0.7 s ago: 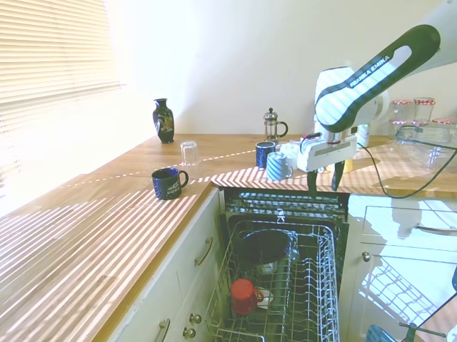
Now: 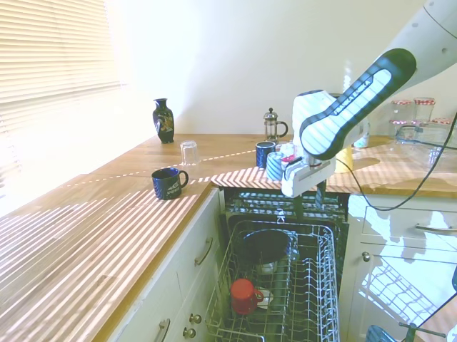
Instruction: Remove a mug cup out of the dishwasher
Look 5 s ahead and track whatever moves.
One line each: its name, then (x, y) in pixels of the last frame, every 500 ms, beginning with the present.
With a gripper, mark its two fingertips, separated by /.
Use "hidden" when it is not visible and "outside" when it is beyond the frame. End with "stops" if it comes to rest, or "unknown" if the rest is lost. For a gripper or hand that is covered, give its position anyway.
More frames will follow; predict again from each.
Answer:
red mug: (245, 296) (245, 296) (245, 296) (245, 296) (245, 296) (244, 296) (243, 295) (243, 292) (242, 290) (239, 280) (241, 244)
gripper: (318, 209)/(301, 220) (302, 229)/(289, 244) (275, 247)/(266, 265) (261, 264)/(254, 284) (260, 280)/(256, 301) (261, 285)/(256, 307) (259, 290)/(255, 308) (257, 291)/(255, 298) (257, 292)/(256, 293) (254, 280)/(254, 281) (251, 248)/(251, 249)

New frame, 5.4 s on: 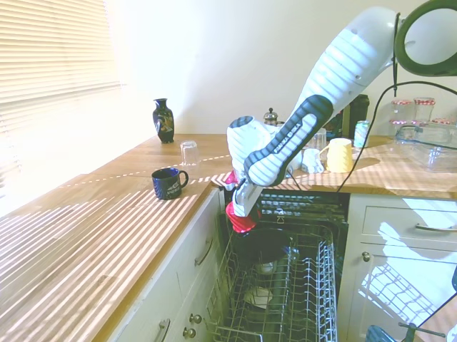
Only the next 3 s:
red mug: (242, 216) (243, 191) (243, 166) stops
gripper: (256, 219)/(256, 220) (257, 189)/(256, 189) (253, 170)/(252, 171) (256, 169)/(255, 170) (254, 173)/(254, 173) (253, 170)/(250, 172) (253, 157)/(244, 162)

